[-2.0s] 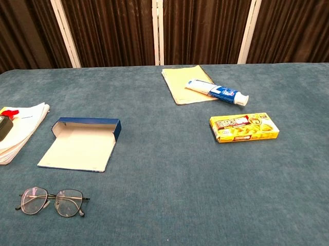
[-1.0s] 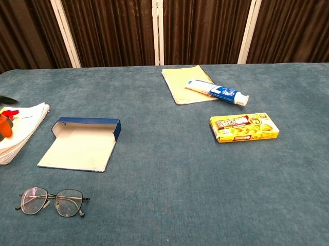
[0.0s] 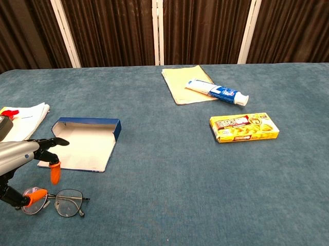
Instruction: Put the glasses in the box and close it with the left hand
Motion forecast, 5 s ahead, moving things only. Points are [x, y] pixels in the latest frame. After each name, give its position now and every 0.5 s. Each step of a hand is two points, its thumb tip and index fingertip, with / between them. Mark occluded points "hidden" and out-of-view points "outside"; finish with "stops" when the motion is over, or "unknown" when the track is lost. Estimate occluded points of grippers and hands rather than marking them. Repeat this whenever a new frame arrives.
black wire-framed glasses: [52, 202] [52, 202] [56, 202] [55, 201] [64, 171] [74, 137] [79, 131] [82, 133] [83, 133] [85, 133] [91, 131]
left robot hand: [47, 192]/[54, 184] [48, 196]/[54, 189] [50, 197]/[54, 194] [50, 193]/[53, 192] [56, 165]/[58, 163] [67, 134]/[68, 133] [73, 128]/[75, 126] [77, 131]/[77, 130] [77, 136]/[90, 89] [81, 137]/[95, 93] [96, 130]/[105, 91]

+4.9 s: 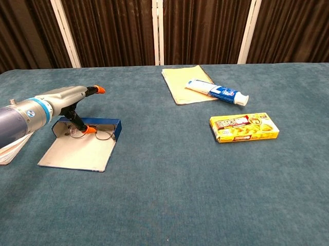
black wire-framed glasses: [91, 132] [91, 129] [90, 129] [90, 129] [90, 129] [90, 129] [91, 128] [94, 125] [93, 126] [89, 134] hidden
blue glasses box: [81, 143] [83, 140] [83, 140] [83, 140] [83, 140] [83, 140] [84, 139] [89, 131] [89, 131] [85, 136] [76, 145]
left robot hand: [96, 131]/[105, 92] [96, 128]/[105, 88] [80, 130]/[95, 85] [66, 155]/[81, 130] [70, 167]/[82, 147] [73, 168]/[84, 150] [73, 164]/[84, 149] [74, 148]/[83, 142] [78, 143]/[83, 139] [72, 138]/[75, 136] [65, 140]/[69, 137]

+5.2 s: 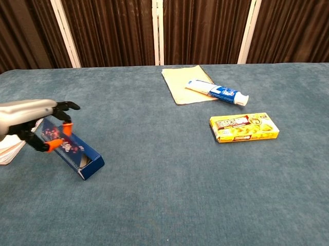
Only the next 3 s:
left robot hand: [62, 141]/[67, 138] [71, 146]/[90, 107] [61, 158]/[91, 109] [65, 164]/[89, 130] [66, 164]/[87, 137] outside outside

